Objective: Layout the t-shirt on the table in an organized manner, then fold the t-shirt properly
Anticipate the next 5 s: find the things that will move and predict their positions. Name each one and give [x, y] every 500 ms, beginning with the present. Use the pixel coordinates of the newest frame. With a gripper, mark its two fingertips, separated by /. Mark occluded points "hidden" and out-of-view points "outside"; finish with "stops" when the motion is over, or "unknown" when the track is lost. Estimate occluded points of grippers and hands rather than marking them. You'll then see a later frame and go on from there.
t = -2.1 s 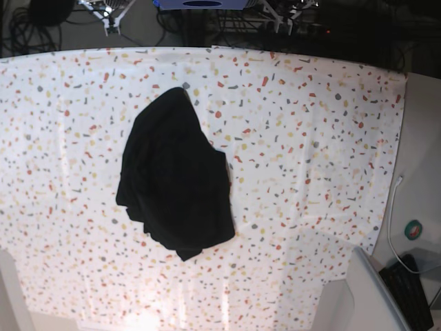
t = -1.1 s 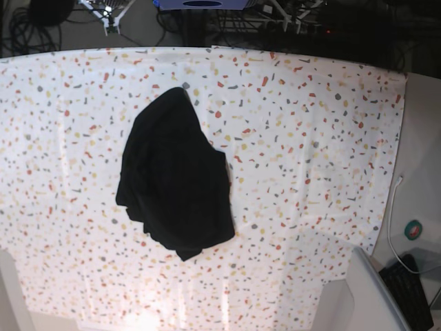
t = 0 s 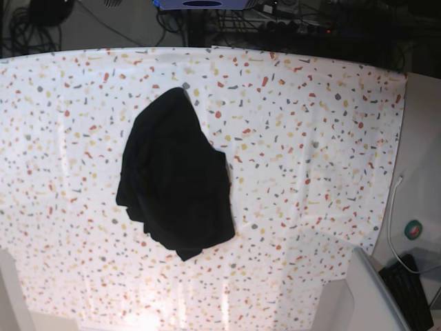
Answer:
black t-shirt: [176, 178] [176, 178] [176, 178] [176, 178] [176, 178] [155, 175] [129, 171] [131, 170] [173, 174] [198, 159] [199, 154]
robot's left gripper: outside [357, 57]/[357, 57] [432, 81]/[424, 85] [420, 82]/[412, 85] [421, 83]/[412, 85] [421, 85]/[413, 87] [420, 84]/[412, 87] [419, 95]/[414, 96] [423, 89]/[423, 89] outside [379, 158]/[379, 158]
robot's right gripper: outside [66, 84]/[66, 84] [208, 130]/[184, 139] [215, 140]/[190, 148] [203, 155]/[203, 155] [170, 172]/[169, 173] [3, 186]/[2, 186] outside [175, 254]/[174, 255] [315, 135]/[315, 135] [275, 135]/[255, 156]

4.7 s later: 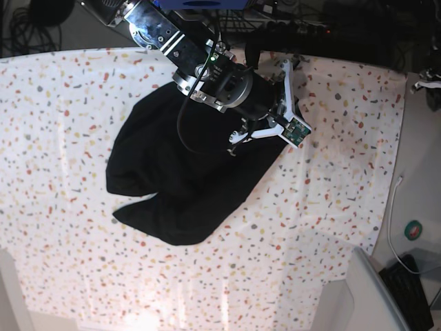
black t-shirt: [193, 157] [203, 152] [205, 159] [207, 165] [198, 180] [190, 194] [180, 209] [169, 224] [162, 223] stops
robot's left gripper: [433, 110]/[433, 110] [331, 183]/[331, 183] [284, 140]/[284, 139] [269, 120]/[268, 120] [199, 154]/[199, 154] [261, 227]/[261, 227] [260, 196]/[260, 196] [233, 156]/[233, 156] [339, 168]/[339, 168] [403, 110]/[403, 110] [400, 120]/[400, 120]
robot's right gripper: [303, 130]/[303, 130] [162, 194]/[162, 194] [141, 131]/[141, 131] [166, 160]/[166, 160] [133, 252]/[133, 253] [147, 138]/[147, 138] [140, 151]/[140, 151] [93, 216]/[93, 216] [168, 230]/[167, 230] [223, 210]/[197, 225] [207, 163]/[207, 163]

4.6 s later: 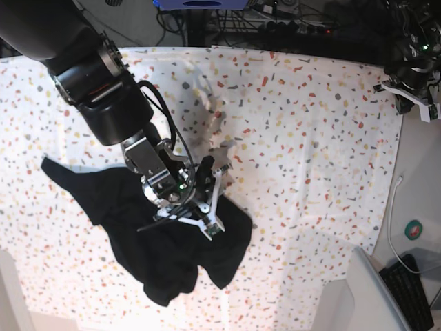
black t-shirt: [161, 223] [161, 223] [161, 223] [161, 218] [166, 194] [172, 178] [177, 180] [174, 185] stops
robot's left gripper: [404, 111]/[404, 111] [401, 119]/[400, 119] [403, 117]/[403, 117] [402, 119]/[401, 119] [398, 121]/[398, 121] [312, 193]/[312, 193] [286, 149]/[286, 149] [306, 119]/[306, 119] [415, 119]/[414, 119] [430, 95]/[430, 95] [429, 105]/[429, 105]
robot's right gripper: [216, 203]/[199, 213] [203, 157]/[203, 157] [209, 201]/[173, 224] [211, 188]/[204, 194] [200, 133]/[198, 134] [138, 161]/[123, 171] [90, 182]/[89, 182] [78, 233]/[77, 233] [242, 146]/[223, 168] [252, 134]/[240, 156] [235, 141]/[234, 142]

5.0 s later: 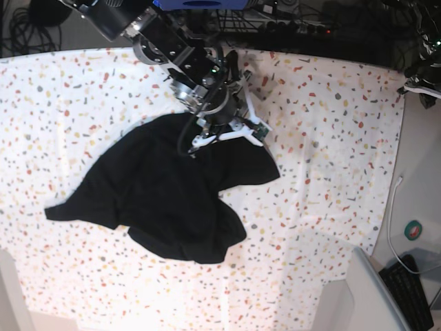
black t-shirt: [172, 183] [154, 176] [135, 168] [125, 165] [131, 169] [141, 174] [158, 181] [158, 181] [158, 181] [165, 176] [167, 178]
robot's left gripper: [429, 105]/[429, 105] [401, 123]/[401, 123] [377, 144]/[376, 144] [220, 171]/[202, 162] [181, 182]/[181, 182] [276, 206]/[276, 206] [329, 214]/[329, 214] [301, 150]/[275, 149] [281, 149]/[267, 150] [293, 139]/[292, 139] [306, 131]/[304, 130]
robot's right gripper: [235, 141]/[234, 142] [112, 152]/[110, 153] [69, 116]/[68, 117] [74, 120]/[73, 120] [73, 119]/[71, 119] [71, 127]/[70, 127] [60, 146]/[59, 146] [93, 130]/[74, 140] [72, 151]/[49, 151] [69, 135]/[49, 132] [86, 110]/[85, 110]

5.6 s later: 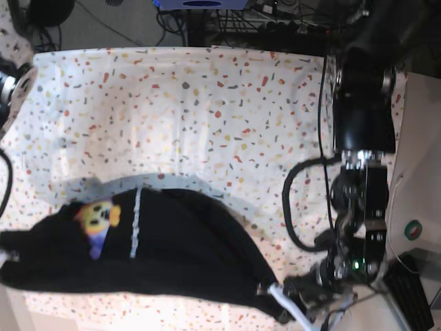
black t-shirt: [134, 248] [137, 263] [154, 212] [160, 198] [162, 195] [162, 195] [162, 195] [162, 194] [162, 193] [162, 192] [161, 189]
robot's left gripper: [288, 305]/[286, 305] [294, 315]/[293, 315] [289, 180]/[288, 180] [302, 143]/[288, 142] [346, 165]/[336, 166] [333, 120]/[332, 120] [328, 124]/[309, 130] [313, 135]/[305, 137] [308, 129]/[308, 129] [313, 126]/[313, 126] [315, 127]/[315, 127]
robot's right gripper: [13, 270]/[12, 270] outside [44, 152]/[43, 152] [54, 134]/[45, 133] [52, 134]/[36, 137] [56, 119]/[48, 120] [59, 113]/[51, 114] [58, 114]/[51, 115] [43, 114]/[36, 114] [67, 112]/[67, 112] [94, 85]/[94, 85]

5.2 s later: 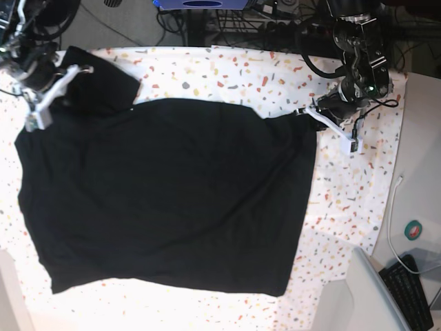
black t-shirt: [160, 188] [160, 187] [161, 186] [162, 184] [148, 284] [134, 301] [156, 231] [159, 204] [168, 193] [173, 193] [176, 196]
robot's left gripper: [315, 128]/[314, 128] [316, 127]/[315, 127] [321, 126]/[321, 126] [327, 154]/[326, 154] outside outside [299, 182]/[298, 182] [306, 151]/[305, 151] [350, 149]/[350, 149] [354, 139]/[353, 139] [354, 167]/[354, 167]
robot's right gripper: [72, 105]/[72, 105] [56, 99]/[33, 93] [58, 98]/[58, 98] [28, 136]/[28, 136] [5, 328]/[4, 328] outside [34, 163]/[34, 163] [33, 126]/[32, 126] [43, 111]/[42, 111] [49, 104]/[48, 104] [49, 141]/[48, 141]

